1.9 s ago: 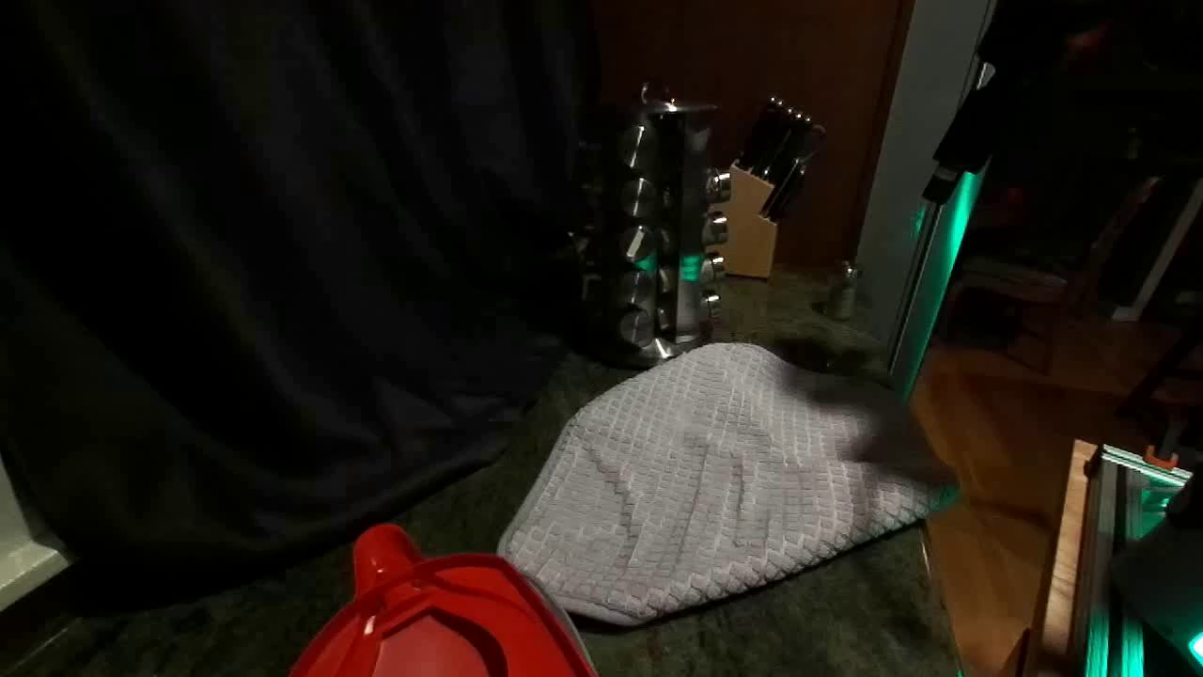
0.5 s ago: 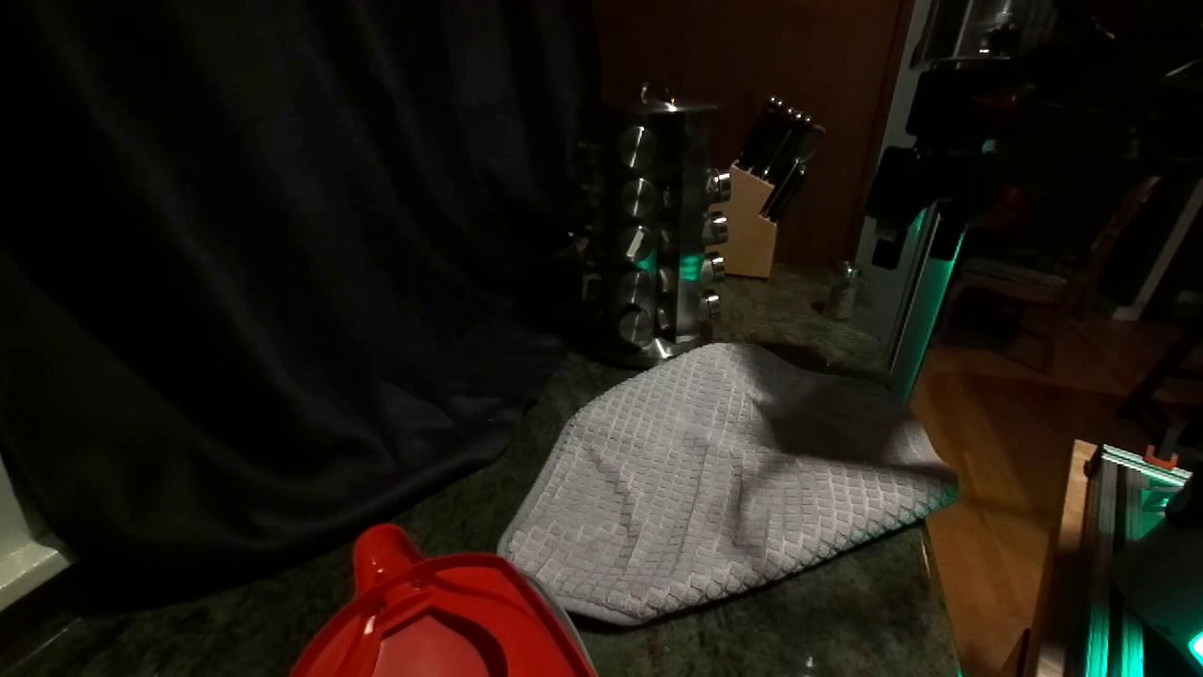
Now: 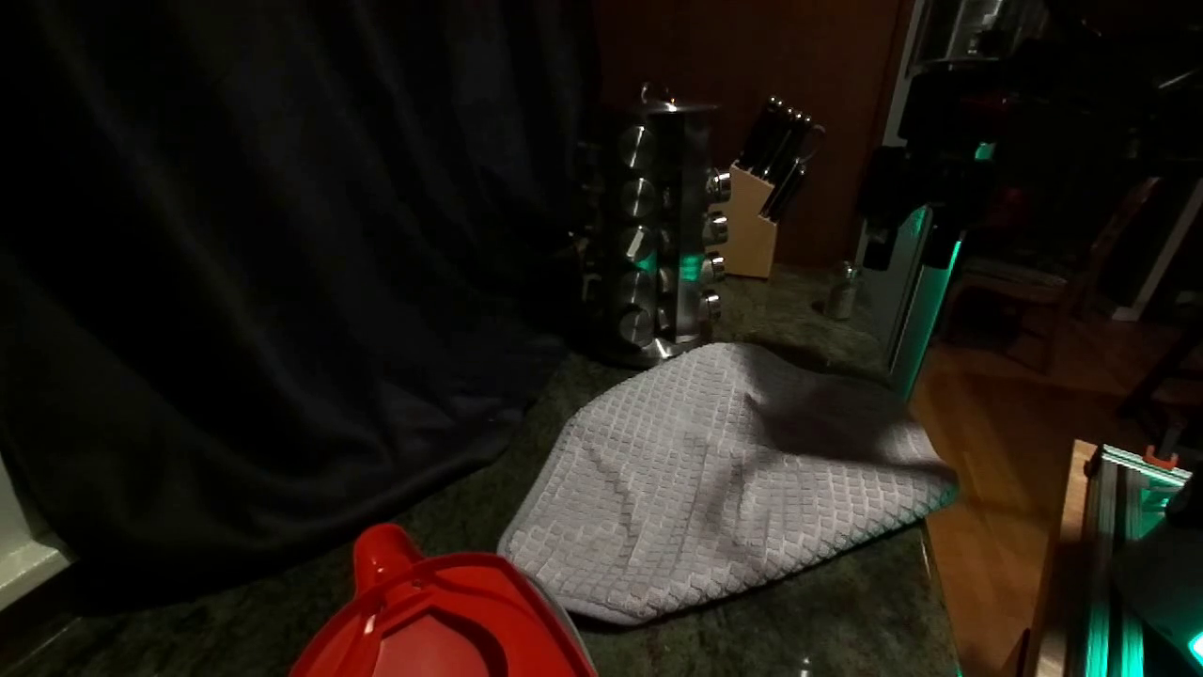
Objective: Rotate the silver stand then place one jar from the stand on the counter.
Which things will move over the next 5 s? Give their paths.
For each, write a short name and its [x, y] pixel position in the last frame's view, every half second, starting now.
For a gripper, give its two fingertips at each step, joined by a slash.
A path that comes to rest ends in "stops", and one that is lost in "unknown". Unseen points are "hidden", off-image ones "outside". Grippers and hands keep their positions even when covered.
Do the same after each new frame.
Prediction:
gripper: [930, 267]/[875, 269] [902, 261]/[847, 245] [846, 243]/[797, 201] [803, 227]/[757, 174] [783, 211]/[740, 155] [782, 212]/[740, 157] [764, 204]/[724, 149] [762, 206]/[719, 158] [748, 209]/[707, 170] [726, 209]/[695, 179] [714, 204]/[697, 187]

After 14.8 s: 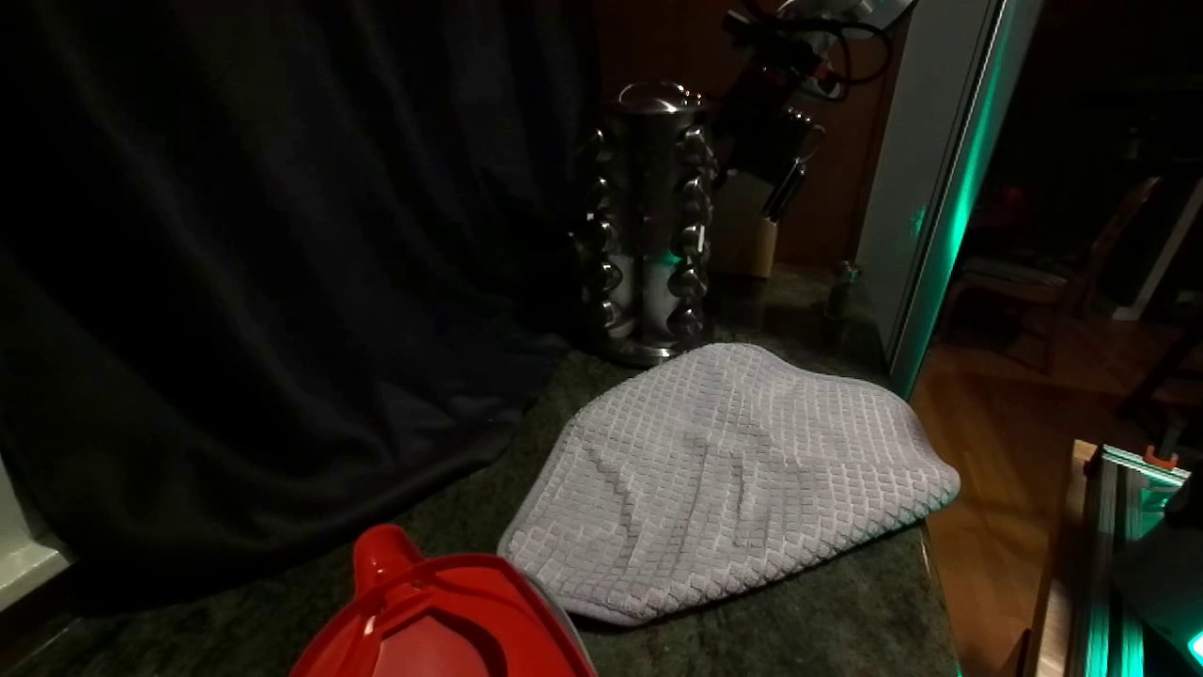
gripper: [714, 188]/[690, 172] [718, 188]/[694, 173] [719, 187]/[695, 172] [721, 187]/[697, 172] [724, 185]/[701, 171] [727, 184]/[703, 170] [730, 185]/[707, 171] [733, 182]/[710, 168] stops

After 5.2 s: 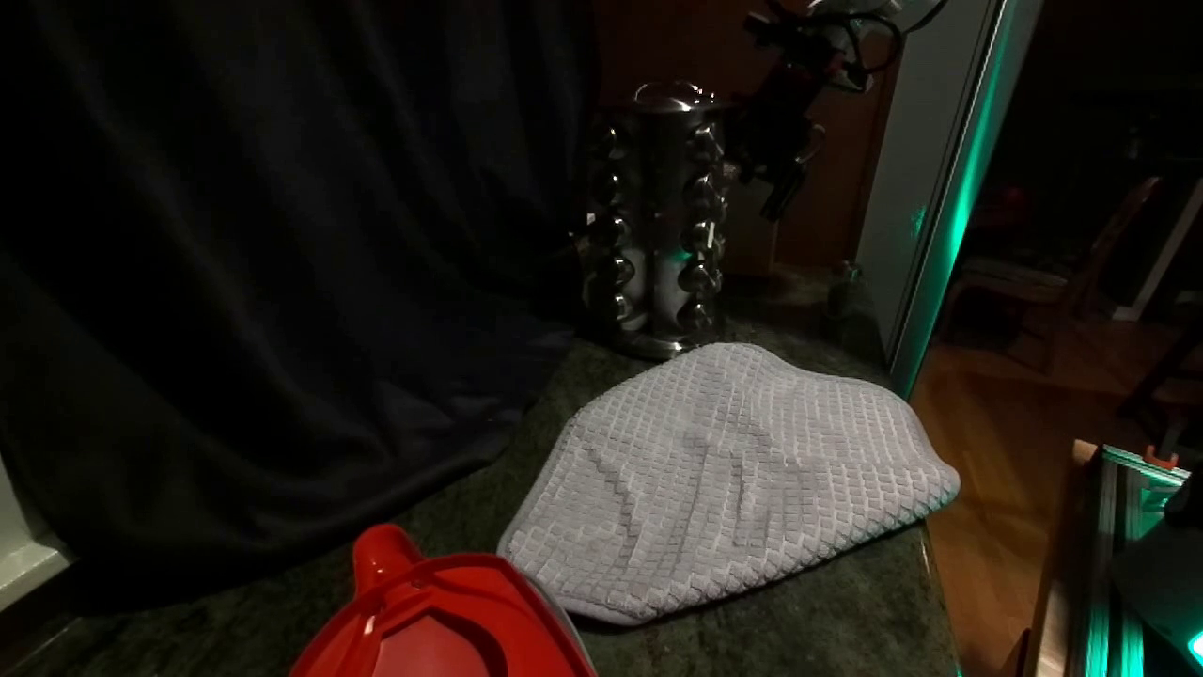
glass spice jar with silver lid: [718, 167] [720, 167] [721, 166] [728, 160] [739, 150] [749, 150] [756, 169] [776, 208] [787, 240] [786, 258] [789, 275]
gripper: [742, 183]/[720, 169] [745, 181]/[722, 166] [744, 180]/[722, 165] [749, 179]/[728, 164] [754, 148]/[735, 131] [763, 140]/[743, 123] [776, 162]/[751, 150] [797, 196]/[769, 188] [804, 231]/[776, 223] [800, 241]/[772, 232] [807, 261]/[779, 252]

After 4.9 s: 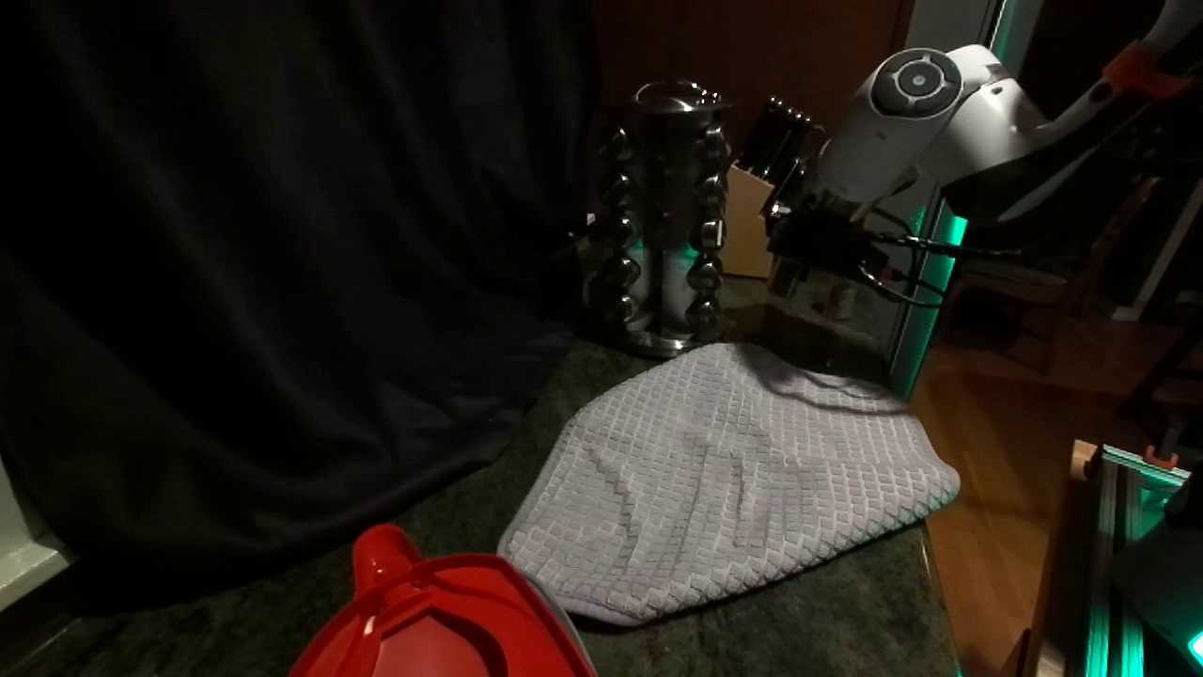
glass spice jar with silver lid: [788, 273] [792, 283] [795, 293] stops
gripper: [805, 257]/[777, 248] [812, 268]/[783, 260] [812, 279]/[783, 273] [807, 285]/[778, 279] [818, 283]/[770, 273] [826, 271]/[770, 261] [840, 241]/[781, 241] [843, 232]/[784, 241] [849, 214]/[794, 223] [867, 196]/[813, 205] [873, 178]/[821, 188]

